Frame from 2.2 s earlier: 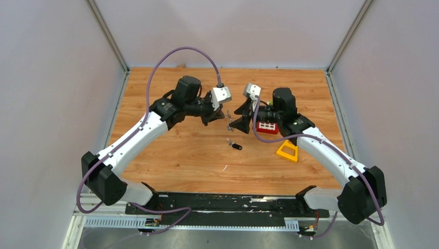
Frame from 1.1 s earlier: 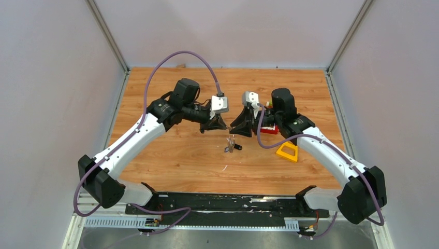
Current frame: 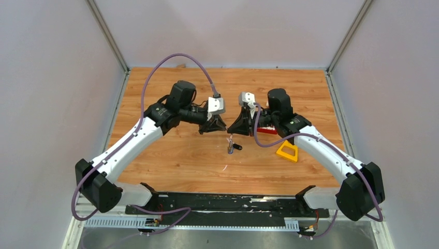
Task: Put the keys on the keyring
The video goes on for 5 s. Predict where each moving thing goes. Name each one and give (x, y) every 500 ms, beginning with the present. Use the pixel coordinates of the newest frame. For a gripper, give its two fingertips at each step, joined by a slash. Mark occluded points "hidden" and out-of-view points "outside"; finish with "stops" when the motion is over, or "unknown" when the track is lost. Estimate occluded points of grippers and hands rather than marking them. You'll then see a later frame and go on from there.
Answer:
robot's left gripper: (225, 126)/(225, 128) (224, 119)/(225, 127) (226, 117)/(227, 122) (227, 119)/(227, 123) (227, 121)/(227, 121) (226, 122)/(226, 122) (226, 123)/(226, 123) stops

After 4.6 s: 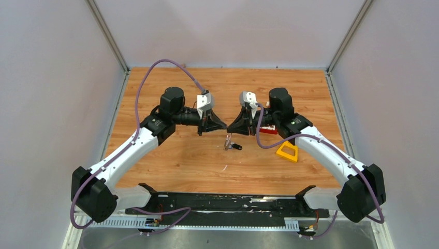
metal keyring with attached key: (228, 140) (228, 140) (227, 140) (227, 140) (227, 140) (227, 139) (227, 139) (227, 139) (225, 140) (221, 141) (218, 143)
robot's left gripper: (227, 126)/(227, 126) (226, 127)/(226, 127) (226, 122)/(226, 125) (226, 124)/(226, 127) (227, 124)/(227, 124) (227, 124)/(227, 125) (227, 124)/(227, 124) (226, 124)/(226, 124) (224, 126)/(224, 126) (220, 131)/(220, 131) (217, 133)/(217, 133)
robot's right gripper: (227, 130)/(227, 129) (227, 130)/(227, 129) (226, 129)/(226, 128) (226, 127)/(226, 127) (226, 127)/(226, 126) (226, 127)/(226, 126) (227, 127)/(227, 126) (228, 130)/(229, 122) (231, 127)/(232, 114) (238, 134)/(240, 122) (237, 139)/(240, 130)

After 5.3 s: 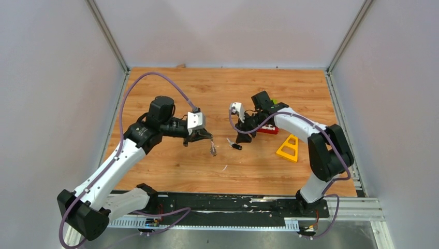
metal keyring with attached key: (213, 147) (209, 149) (208, 149) (209, 149) (209, 148) (208, 145) (213, 140) (220, 135) (223, 138) (224, 142) (224, 141)
black-headed key: (235, 145) (235, 145) (235, 145) (235, 145) (234, 145) (233, 141) (234, 137) stops
robot's left gripper: (212, 137)/(212, 137) (208, 140)/(208, 140) (207, 139)/(207, 139) (207, 139)/(207, 139) (207, 139)/(207, 139) (207, 137)/(207, 137) (212, 127)/(212, 127) (220, 119)/(220, 119) (227, 128)/(227, 128) stops
robot's right gripper: (237, 141)/(238, 134) (238, 144)/(237, 137) (236, 145)/(235, 140) (235, 145)/(235, 142) (235, 143)/(234, 143) (234, 140)/(234, 139) (238, 135)/(238, 134) (237, 129)/(237, 128) (234, 134)/(234, 134) stops

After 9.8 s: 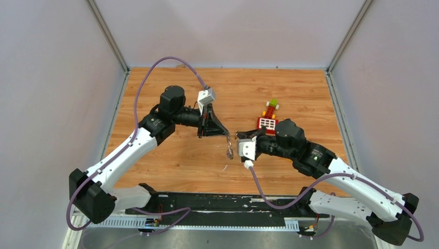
metal keyring with attached key: (229, 147) (232, 146) (232, 149) (232, 149) (232, 149) (232, 148) (232, 148) (231, 149) (229, 154) stops
robot's left gripper: (229, 133)/(229, 133) (232, 133)/(232, 133) (232, 135)/(232, 135) (232, 135)/(232, 135) (232, 135)/(232, 135) (232, 135)/(232, 135) (232, 135)/(232, 135) (232, 134)/(232, 134) (231, 137)/(231, 137) (228, 144)/(228, 144) (230, 141)/(230, 141)
robot's right gripper: (237, 135)/(237, 134) (237, 138)/(237, 137) (236, 139)/(236, 138) (236, 139)/(236, 138) (236, 139)/(236, 139) (236, 140)/(236, 139) (235, 140)/(235, 139) (235, 141)/(235, 140) (236, 140)/(236, 139) (237, 142)/(237, 141) (235, 148)/(235, 147)

